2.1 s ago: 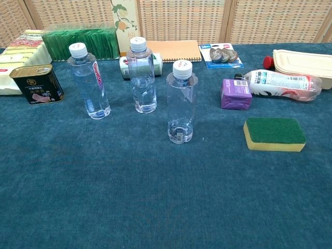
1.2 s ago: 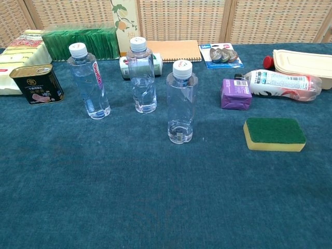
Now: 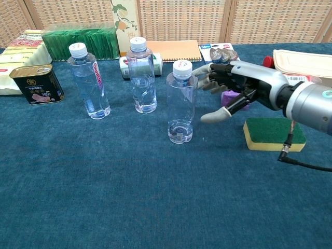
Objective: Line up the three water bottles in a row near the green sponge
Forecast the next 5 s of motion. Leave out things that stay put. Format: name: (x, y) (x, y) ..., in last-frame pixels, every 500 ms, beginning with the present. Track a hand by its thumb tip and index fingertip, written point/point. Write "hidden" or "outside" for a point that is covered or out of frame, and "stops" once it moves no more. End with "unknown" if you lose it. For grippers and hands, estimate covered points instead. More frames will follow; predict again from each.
empty clear water bottle: (182, 103) (180, 105) (189, 99) (222, 91) (229, 102) (237, 109) stops
right robot hand: (202, 119)/(192, 73) (185, 117)/(188, 79) (190, 110)/(193, 77) (223, 103)/(225, 68) (230, 114)/(231, 78) (241, 122)/(241, 80) (267, 123)/(257, 67) (314, 127)/(293, 62) outside outside outside

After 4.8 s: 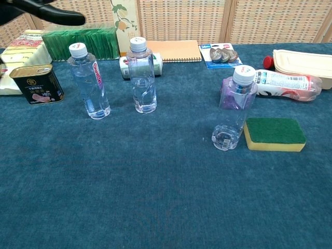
partly filled clear water bottle: (142, 76) (142, 76) (142, 76) (142, 76) (145, 76) (140, 82) (148, 84) (172, 97) (182, 105) (184, 109) (182, 110)
left robot hand: (84, 20)/(70, 0) (149, 35)/(140, 0) (158, 40)/(145, 1) (158, 58)/(144, 23) (165, 78)/(151, 47) (161, 65)/(156, 58) (172, 69)/(167, 59) (201, 88)/(197, 77) (213, 96)/(208, 89) (213, 103)/(208, 70) (200, 94)/(195, 39)

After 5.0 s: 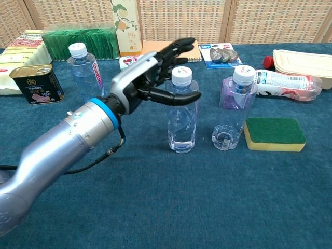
water bottle with pink label: (89, 82) (89, 82) (89, 82) (89, 82) (89, 82) (89, 82) (92, 81) (91, 81) (118, 100) (129, 109) (133, 116)
left robot hand: (200, 94)/(195, 39) (155, 46)/(154, 12) outside (31, 56)/(30, 4) (50, 77)/(48, 32) (88, 82)/(83, 41) (101, 82)/(103, 54) (101, 80)/(108, 68) (128, 100)/(139, 86) (139, 110)/(150, 96) (143, 118)/(155, 104)

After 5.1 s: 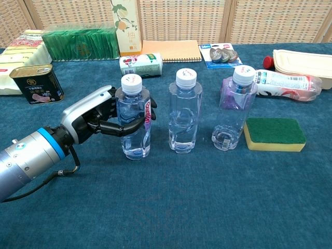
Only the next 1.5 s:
left robot hand: (144, 119)/(156, 105) (144, 122)/(153, 81) (121, 119)/(126, 62) outside

